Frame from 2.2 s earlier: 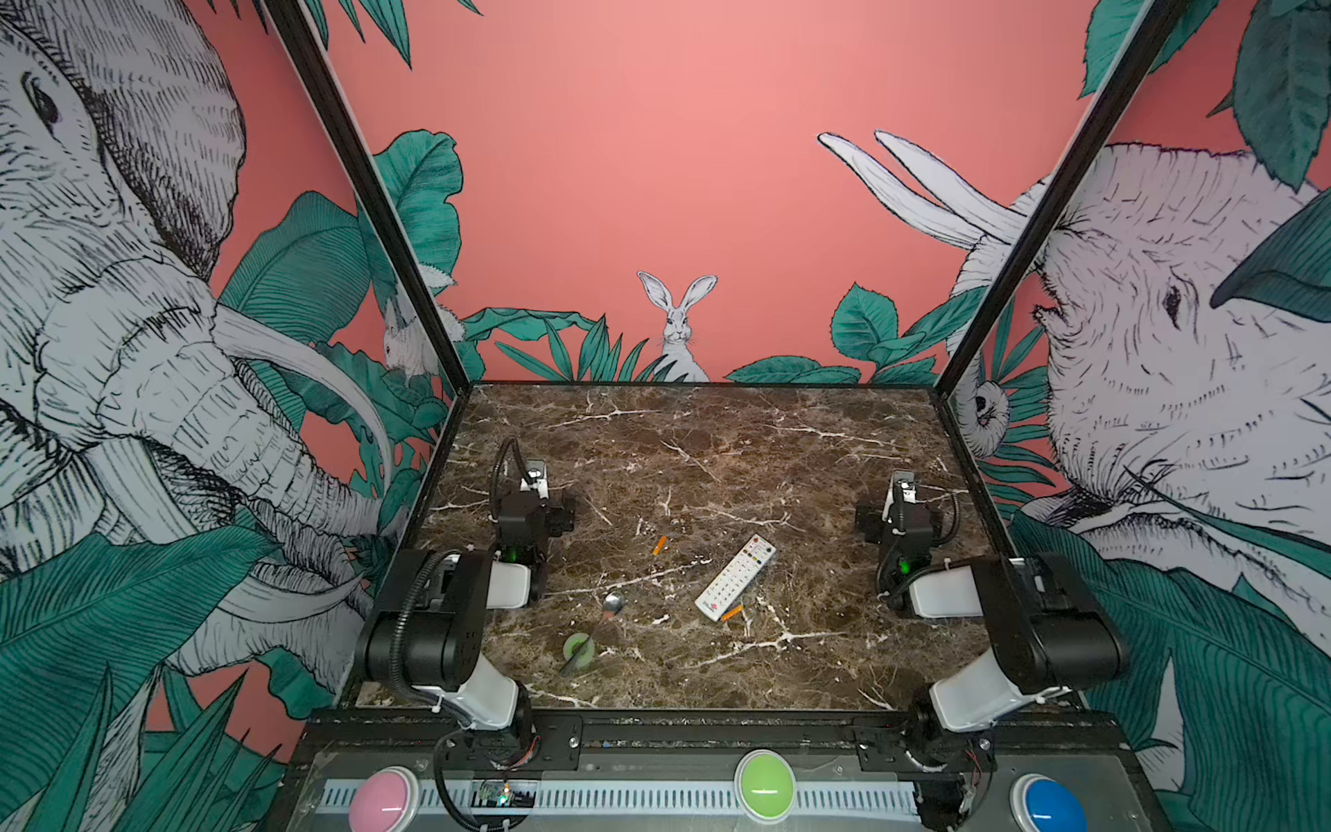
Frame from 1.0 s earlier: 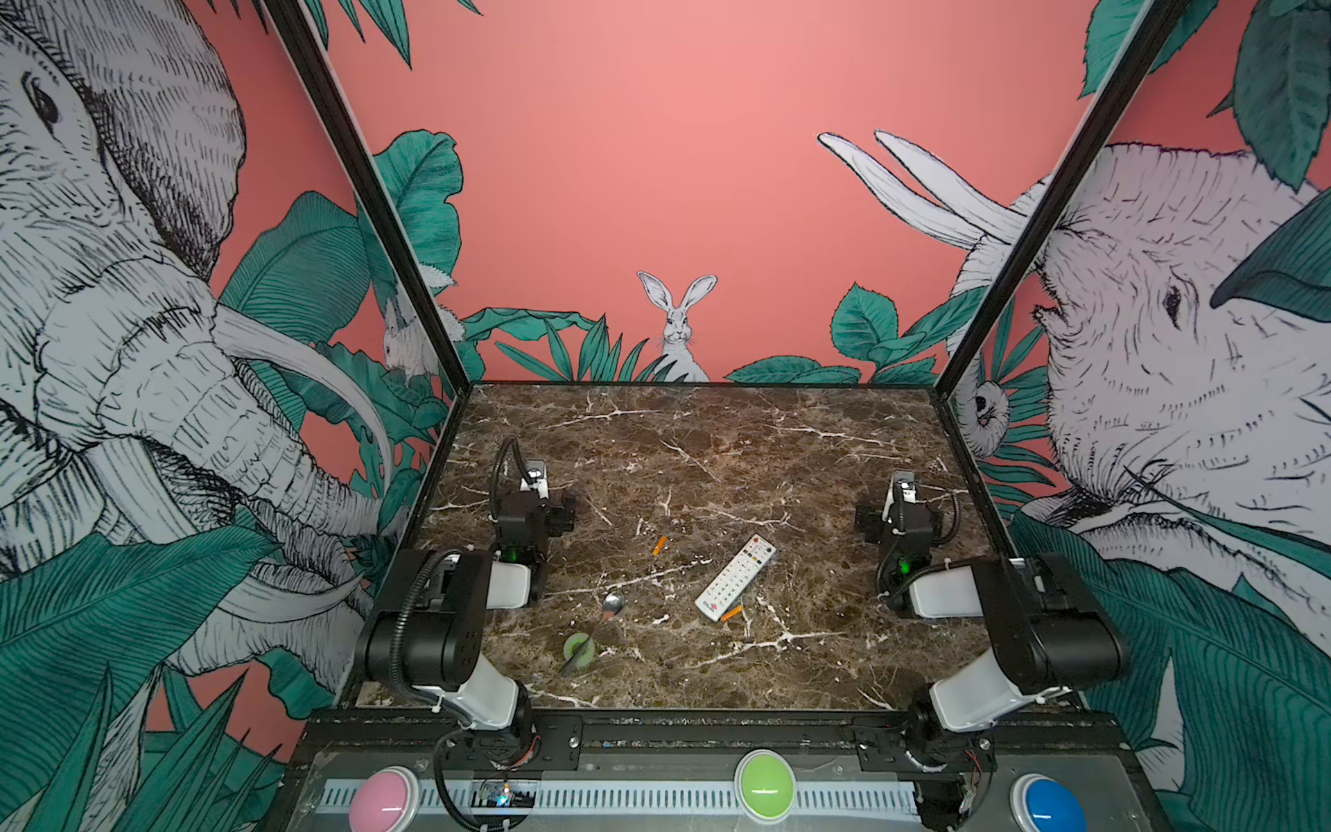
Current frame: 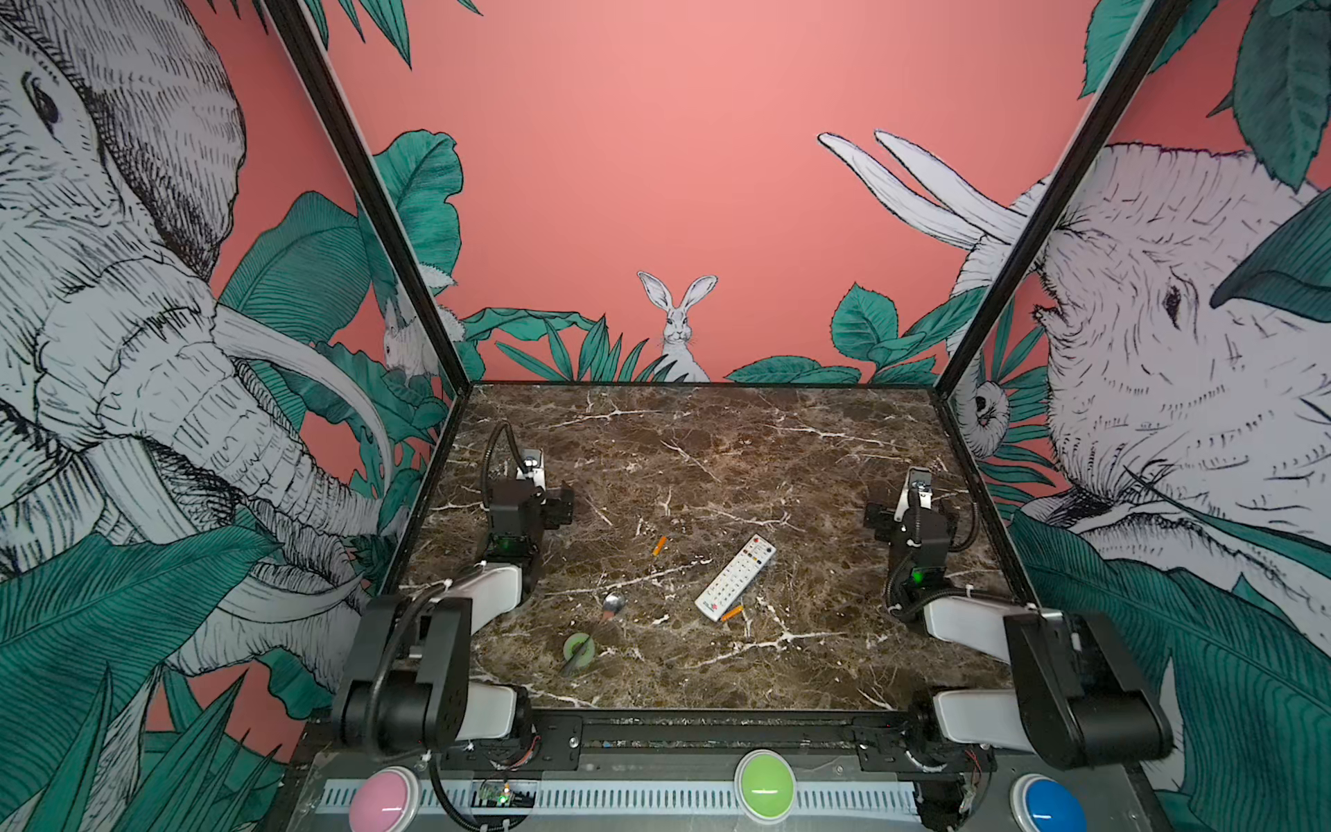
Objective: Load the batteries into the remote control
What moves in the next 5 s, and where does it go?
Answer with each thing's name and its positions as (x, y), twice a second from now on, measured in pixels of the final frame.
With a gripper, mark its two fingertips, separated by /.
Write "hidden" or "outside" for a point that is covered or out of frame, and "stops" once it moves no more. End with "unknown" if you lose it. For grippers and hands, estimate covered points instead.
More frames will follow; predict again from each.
left gripper: (568, 491)/(568, 510) (605, 498)/(603, 524) (678, 516)/(666, 548) (729, 525)/(724, 553) (739, 537)/(759, 555) (741, 543)/(767, 561) (741, 548)/(769, 568) (738, 553)/(767, 573) (736, 556)/(764, 577) (736, 559)/(761, 580) (730, 556)/(751, 574)
right gripper: (869, 524)/(869, 508) (879, 530)/(879, 504) (835, 560)/(835, 528) (822, 578)/(822, 546) (820, 586)/(819, 553) (821, 595)/(819, 564) stops

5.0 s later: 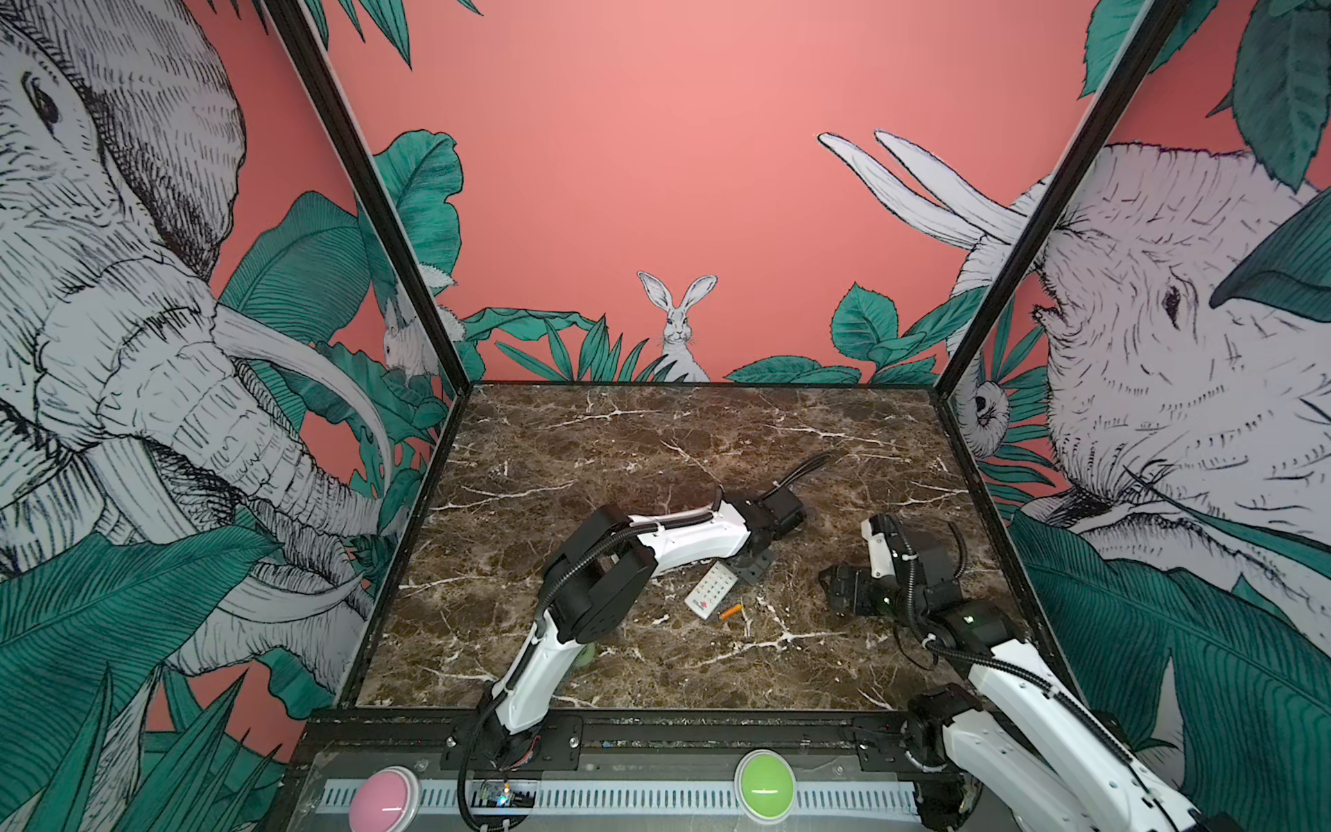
white remote control: (726, 574) (711, 549) (727, 522) (748, 517) (764, 520) (778, 521) (782, 518) (782, 513) (783, 508) (789, 504) (796, 505)
left gripper: (730, 555)/(751, 574) (713, 526)/(734, 543) (730, 500)/(748, 513) (755, 495)/(770, 506) (772, 500)/(786, 510) (784, 503)/(796, 514) (788, 502)/(799, 511) (787, 498)/(799, 508) (780, 494)/(784, 511) (767, 492)/(754, 519) (771, 489)/(749, 522)
right gripper: (826, 603)/(819, 570) (821, 595)/(809, 560) (807, 572)/(803, 537) (791, 550)/(808, 515) (781, 554)/(796, 511) (764, 567)/(785, 522) (754, 570)/(777, 535) (753, 565)/(771, 546) (756, 557)/(770, 547) (766, 545)/(780, 540) (775, 542)/(790, 538)

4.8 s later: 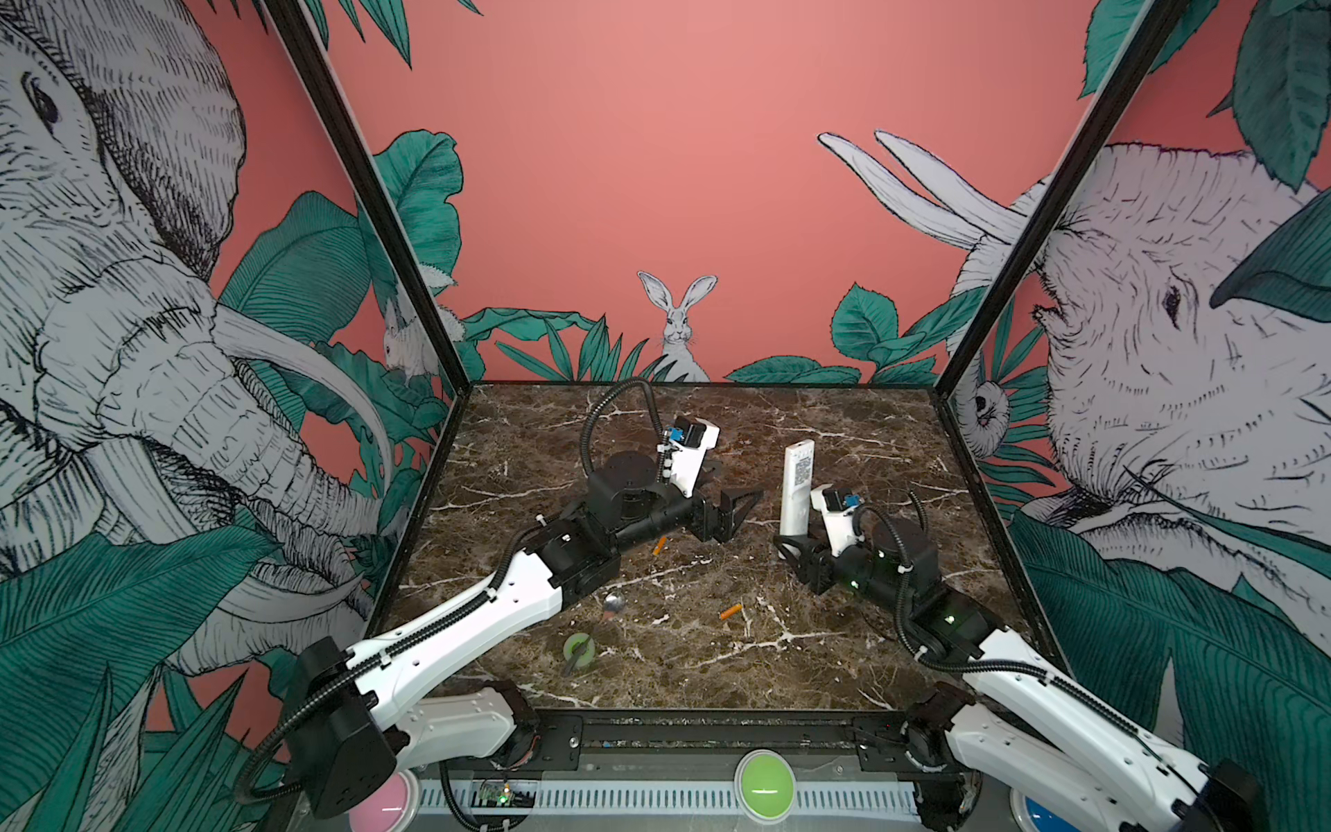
white remote control: (796, 505) (796, 504) (790, 503) (786, 503) (782, 503) (778, 501) (736, 508) (727, 528) (718, 549) stops
white battery cover: (792, 543) (794, 541) (788, 541) (784, 541) (780, 541) (776, 539) (734, 545) (723, 567) (711, 589) stops
left gripper: (761, 491)/(740, 524) (785, 487)/(763, 519) (796, 474)/(780, 508) (800, 471)/(784, 499) (799, 468)/(790, 485) (792, 466)/(786, 480) (753, 472)/(747, 485) (746, 492)/(740, 503) (738, 512)/(734, 522) stops
right gripper: (774, 543)/(788, 539) (777, 541)/(792, 537) (769, 541)/(786, 537) (765, 541)/(783, 538) (761, 541)/(780, 539) (751, 549)/(782, 547) (751, 587)/(786, 591) (735, 601)/(759, 572) (720, 616)/(732, 553) (713, 616)/(722, 553) (709, 616)/(718, 557)

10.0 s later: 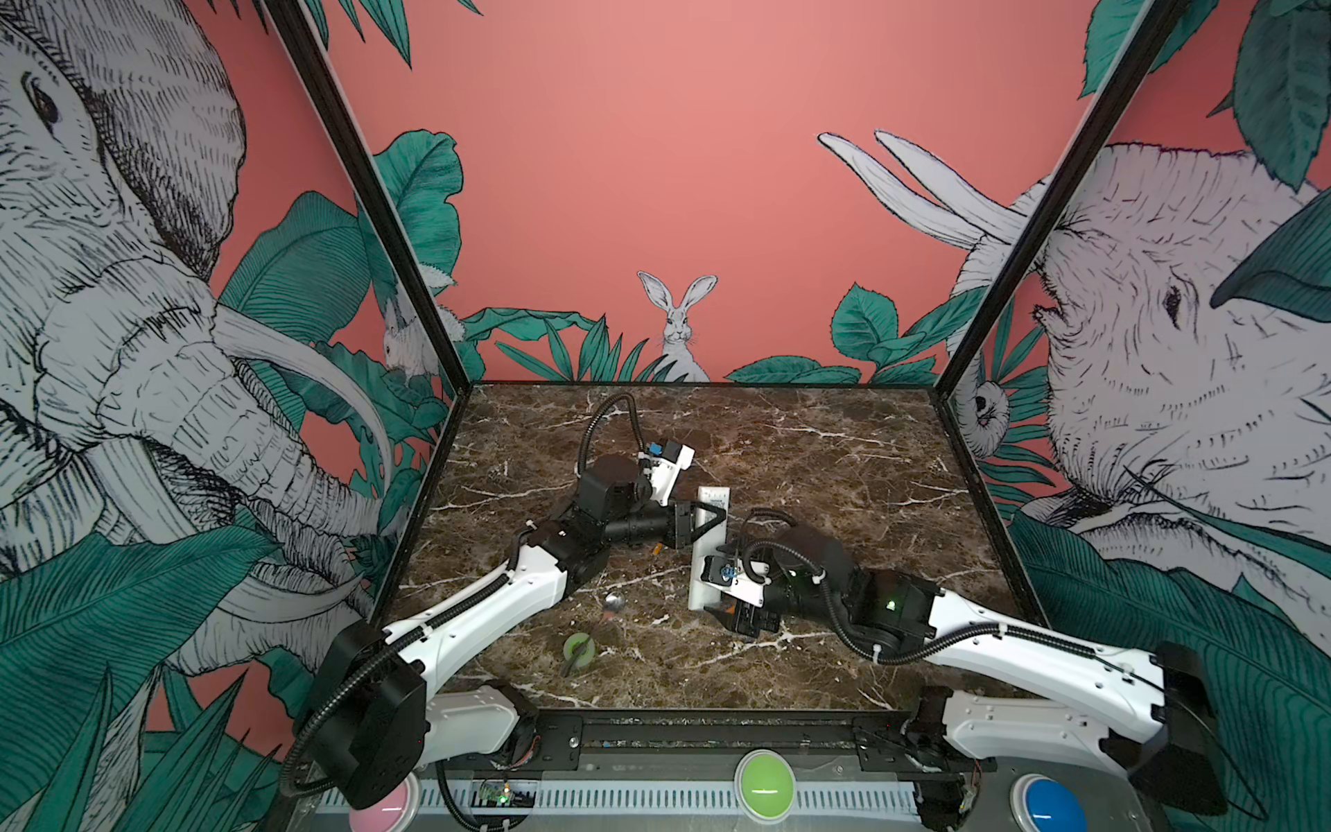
white battery cover: (705, 589) (718, 578) (726, 576) (726, 574) (726, 574) (726, 575) (726, 576) (728, 576) (736, 574) (765, 572) (775, 575)
left gripper: (726, 510)/(722, 520) (724, 501)/(720, 514) (728, 499)/(726, 512) (728, 497)/(726, 510) (728, 497)/(726, 510) (728, 498)/(725, 510) (728, 499)/(724, 512) (728, 499)/(726, 512) (723, 502)/(720, 515) (691, 508)/(686, 520) (691, 512)/(686, 523)
right gripper: (709, 609)/(720, 560) (722, 576)/(740, 591) (728, 557)/(747, 584) (713, 568)/(732, 584) (715, 564)/(732, 582) (721, 560)/(735, 579) (725, 557)/(737, 576) (728, 557)/(739, 574) (732, 555)/(744, 573) (756, 564)/(767, 577) (767, 564)/(778, 581)

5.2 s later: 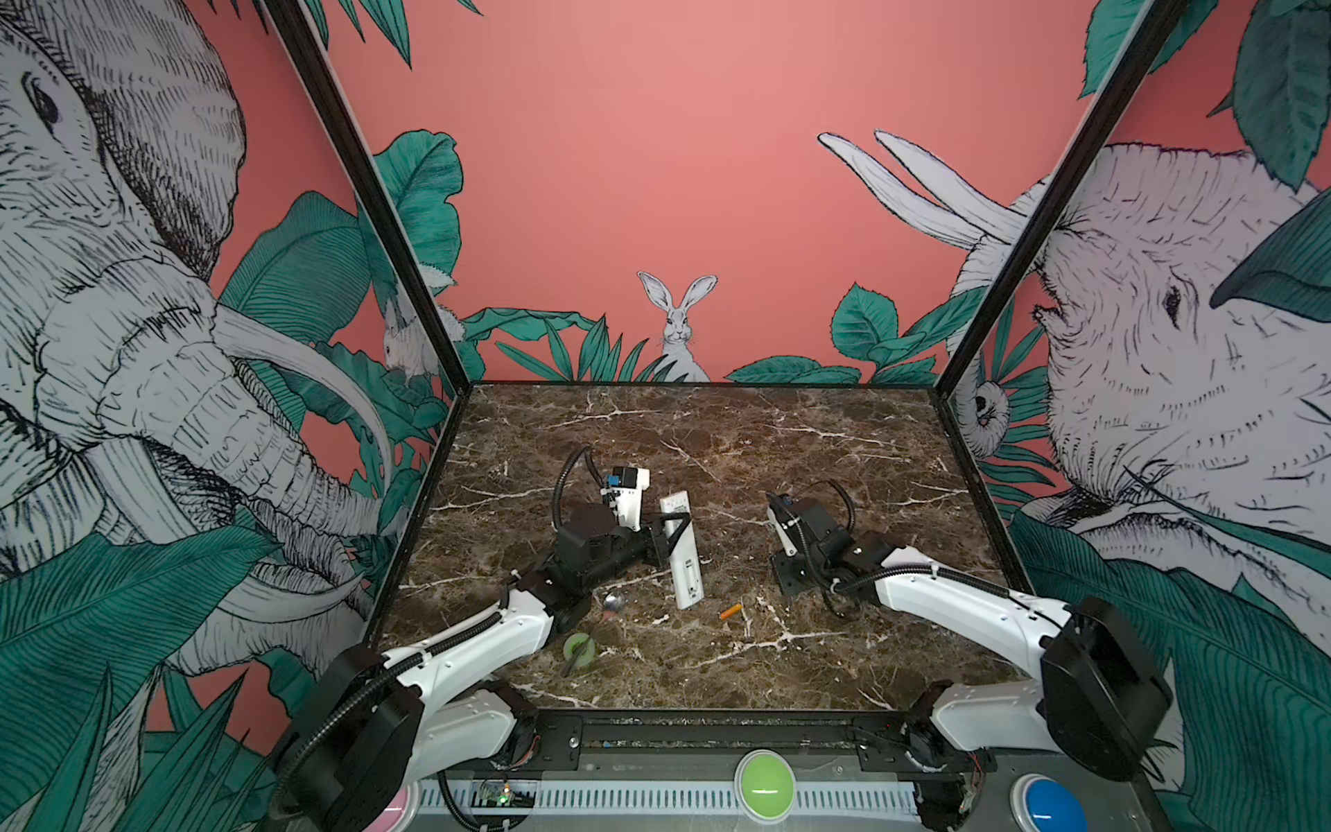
white remote control: (682, 549) (684, 554) (684, 552) (684, 549) (677, 547) (667, 546) (654, 547) (640, 547) (634, 550) stops
left gripper: (691, 514)/(686, 524) (694, 520)/(690, 531) (693, 517)/(689, 527) (693, 514)/(688, 524) (685, 511)/(681, 522) (676, 510)/(672, 520) (662, 510)/(658, 520) (646, 512)/(642, 522) (639, 513)/(636, 524) stops
right gripper: (772, 564)/(782, 582) (771, 563)/(783, 582) (770, 565)/(784, 584) (769, 568)/(786, 587) (768, 560)/(787, 583) (759, 563)/(783, 588) (737, 586)/(767, 608) (723, 600)/(756, 618) (722, 602)/(750, 614) stops

